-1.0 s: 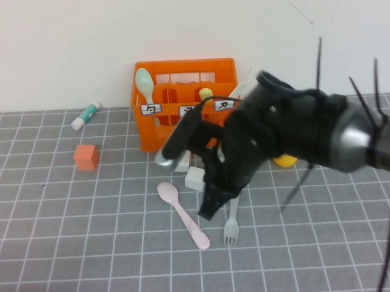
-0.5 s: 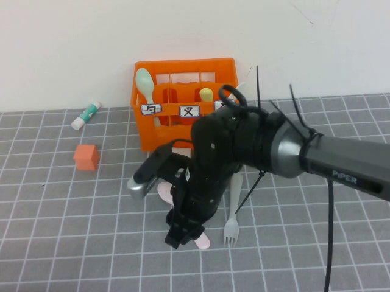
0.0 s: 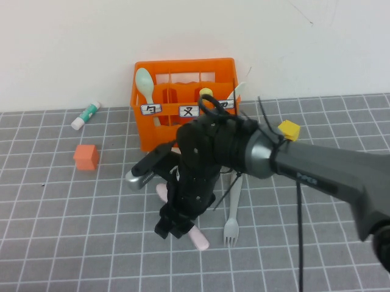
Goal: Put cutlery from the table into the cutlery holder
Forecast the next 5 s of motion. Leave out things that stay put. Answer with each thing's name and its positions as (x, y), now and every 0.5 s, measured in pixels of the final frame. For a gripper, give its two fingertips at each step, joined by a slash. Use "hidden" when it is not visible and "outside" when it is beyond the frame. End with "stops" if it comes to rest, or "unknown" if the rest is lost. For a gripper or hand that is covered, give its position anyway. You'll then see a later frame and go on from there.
pink spoon: (182, 216) (177, 215) (140, 152) (151, 40) (139, 54) (150, 82) (155, 98) stops
grey fork: (233, 209) (233, 209) (233, 209) (233, 209) (233, 209) (233, 209) (233, 209) (233, 209) (233, 209) (234, 210) (204, 200)
small white cube: hidden hidden hidden (196, 178) (196, 178) (196, 178) (196, 178) (196, 178) (196, 178) (196, 178) (188, 179)
robot's right gripper: (175, 232)/(189, 217) (182, 225)/(188, 219) (143, 163)/(151, 159) (149, 53)/(159, 49) (143, 74)/(150, 70) (141, 92)/(152, 83) (202, 175)/(210, 163) (197, 209)/(211, 206) (223, 208)/(238, 207) (228, 211)/(242, 209) (197, 216)/(202, 213)

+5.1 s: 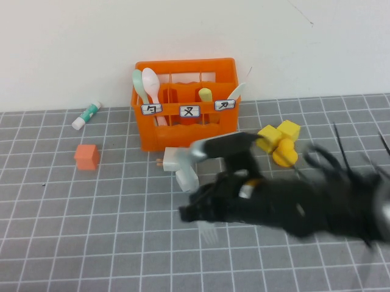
grey fork: (197, 198) (210, 71) (193, 63) (175, 56) (176, 85) (180, 110) (181, 115) stops
yellow utensil: (208, 109) (208, 109) hidden hidden hidden hidden hidden (218, 108) stops
robot's right gripper: (196, 199)/(202, 197) (205, 82)/(211, 81) (170, 46)/(175, 45) (171, 64)/(177, 61) (177, 76)/(186, 72) (168, 49)/(180, 45) (254, 46)/(262, 42) outside outside outside outside

